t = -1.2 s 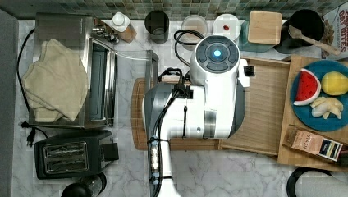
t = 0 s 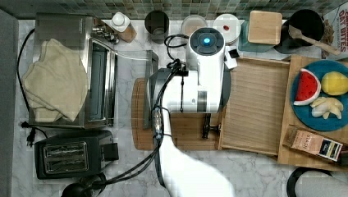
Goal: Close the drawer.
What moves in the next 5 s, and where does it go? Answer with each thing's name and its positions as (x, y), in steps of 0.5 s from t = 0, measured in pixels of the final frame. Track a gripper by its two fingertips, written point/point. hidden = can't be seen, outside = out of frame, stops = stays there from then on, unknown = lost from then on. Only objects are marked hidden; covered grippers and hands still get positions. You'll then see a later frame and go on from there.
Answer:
wooden drawer with black handle: (253, 104) (253, 104) (253, 104) (253, 104) (253, 104) (256, 105) (261, 105) (275, 107) (294, 109) (310, 111) (312, 111)
gripper: (202, 85)/(198, 84) (194, 86)/(189, 85) (196, 78)/(191, 77) (196, 80)/(192, 79) (198, 86)/(194, 85) (209, 98)/(205, 97) (212, 95)/(208, 94) (225, 96)/(220, 96) (249, 100)/(245, 99) (263, 101)/(259, 101) (263, 101)/(259, 101)

